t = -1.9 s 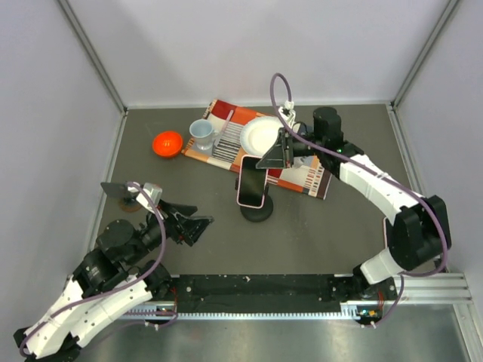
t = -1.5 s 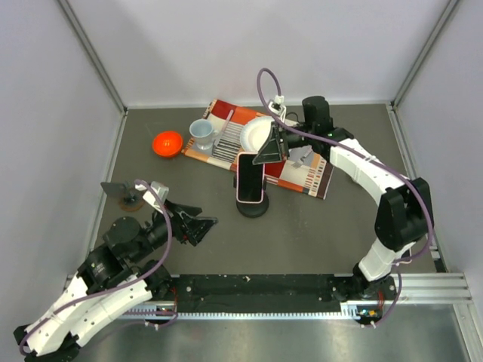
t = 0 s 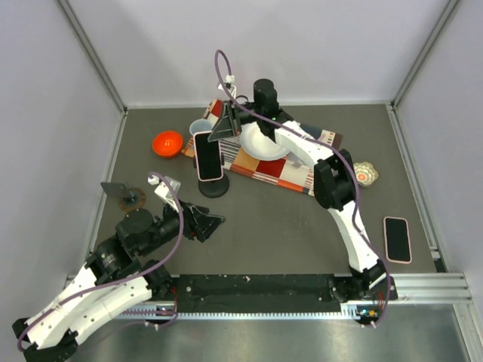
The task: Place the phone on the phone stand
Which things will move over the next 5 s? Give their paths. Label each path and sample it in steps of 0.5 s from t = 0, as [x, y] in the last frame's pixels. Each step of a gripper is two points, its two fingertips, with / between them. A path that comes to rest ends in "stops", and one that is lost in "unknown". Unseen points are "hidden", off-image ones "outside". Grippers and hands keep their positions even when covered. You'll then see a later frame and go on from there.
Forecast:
grey phone stand with wooden base: [125, 196] [125, 196] [125, 196] [125, 196] [125, 196] [125, 196] [125, 196] [125, 196] [126, 197] [160, 205] [203, 216]
robot's left gripper: [209, 209]/[224, 217] [200, 203]/[217, 209] [172, 183]/[197, 182] [120, 176]/[141, 159] [106, 216]/[116, 192] [107, 206]/[113, 185] [109, 202]/[112, 187] [112, 206]/[113, 194] [115, 191]/[115, 191] [163, 193]/[163, 193] [194, 212]/[194, 212]
robot's right gripper: [208, 140]/[207, 140] [207, 142]/[206, 136] [239, 136]/[250, 130] [277, 179]/[293, 166] [283, 182]/[299, 166] [284, 184]/[300, 167] [284, 186]/[299, 168] [284, 186]/[299, 168] [285, 186]/[300, 168] [283, 186]/[298, 169] [281, 188]/[295, 171]

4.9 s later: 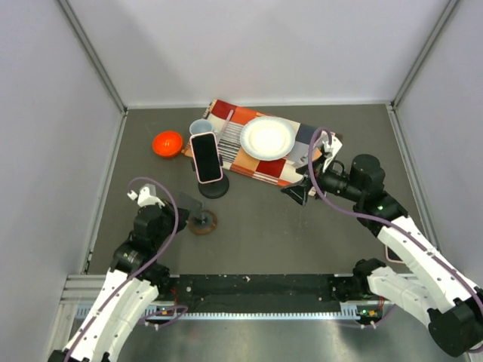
grey phone stand with wooden base: [198, 214] [245, 232] [273, 212] [273, 197] stops
robot's left gripper: [190, 211]/[190, 211] [239, 227]/[239, 227] [270, 205]/[270, 205] [270, 189]/[270, 189] [273, 191]/[273, 191] [268, 183]/[272, 190] [255, 159]/[270, 171] [241, 179]/[255, 193] [224, 196]/[236, 216] [225, 202]/[238, 223] [220, 206]/[236, 228]
robot's right gripper: [282, 187]/[296, 170] [283, 200]/[296, 184] [298, 200]/[314, 187] [302, 201]/[320, 189] [301, 201]/[319, 190] [302, 204]/[320, 193] [302, 202]/[320, 192] [300, 185]/[324, 181] [338, 161]/[366, 156] [387, 211]/[415, 211] [387, 219]/[414, 219]

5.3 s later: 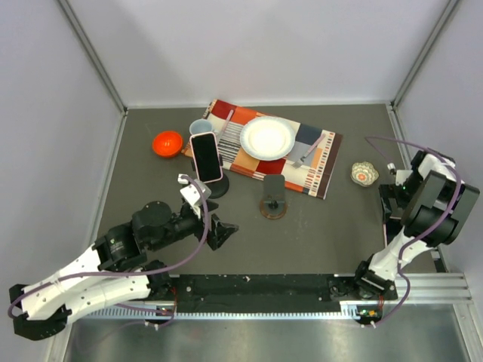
pink-cased phone: [397, 240] [397, 240] [398, 240] [397, 240] [378, 228] [359, 221] [340, 226] [326, 229] [324, 232] stops
robot's right gripper: [386, 223]/[412, 224] [384, 227]/[409, 229] [386, 228]/[410, 230] [387, 226]/[407, 228] [367, 210]/[386, 211] [352, 209]/[371, 211] [336, 207]/[356, 210] [318, 218]/[337, 220] [313, 219]/[338, 224] [311, 223]/[337, 228] [315, 231]/[336, 237]

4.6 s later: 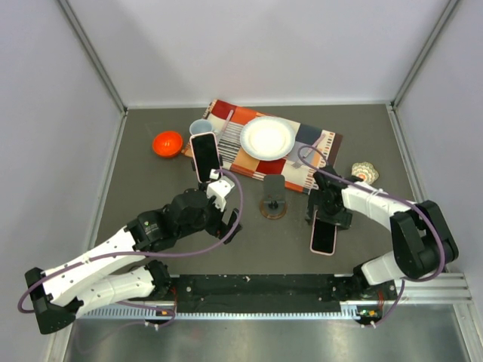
pink-cased phone: [324, 232] [325, 234] [323, 231] [313, 215] [314, 207] [316, 208] [302, 212] [266, 223] [255, 241] stops
robot's left gripper: [221, 209]/[241, 226] [222, 210]/[242, 227] [222, 210]/[242, 228] [250, 214]/[265, 231] [285, 217]/[303, 234] [302, 213]/[313, 222] [305, 217]/[306, 218] [254, 231]/[255, 232] [246, 246]/[247, 247] stops
robot's right gripper: [311, 224]/[336, 229] [316, 232]/[336, 237] [314, 232]/[333, 236] [305, 213]/[322, 216] [305, 204]/[317, 208] [308, 207]/[319, 212] [304, 207]/[319, 208] [292, 222]/[297, 202] [275, 228]/[273, 220] [272, 232]/[270, 220] [275, 230]/[274, 220]

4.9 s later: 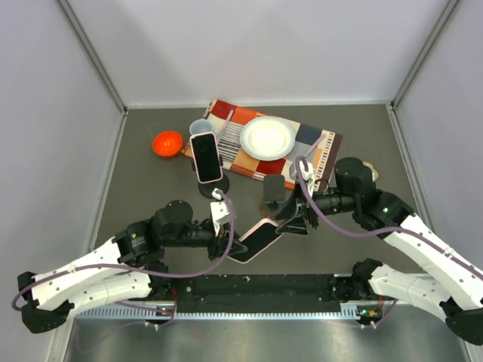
pink-cased phone: [255, 241] [259, 244] [262, 242] [288, 215] [293, 195] [283, 184] [277, 180] stops
robot's left gripper: [247, 246]/[247, 247] [250, 248]/[251, 250] [255, 247]/[255, 249] [215, 192]/[235, 203] [190, 196]/[211, 204] [179, 197]/[201, 203] stops
robot's right gripper: [275, 229]/[275, 219] [274, 234]/[274, 233] [275, 236]/[275, 235] [301, 213]/[301, 211] [294, 194]/[294, 193] [285, 184]/[285, 182] [280, 183]/[279, 182] [277, 184]/[277, 183] [278, 184]/[277, 183] [278, 179]/[278, 174] [278, 177]/[277, 165]

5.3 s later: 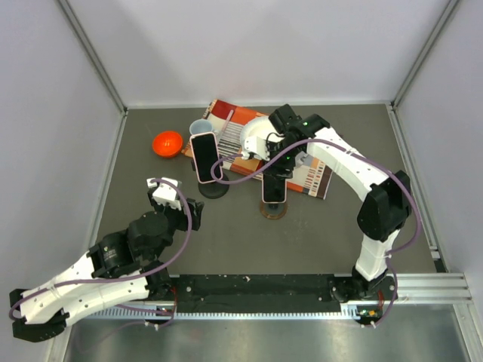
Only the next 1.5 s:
robot's right gripper: [277, 178]/[277, 164] [277, 181]/[277, 160] [276, 168]/[281, 142] [314, 177]/[341, 162]

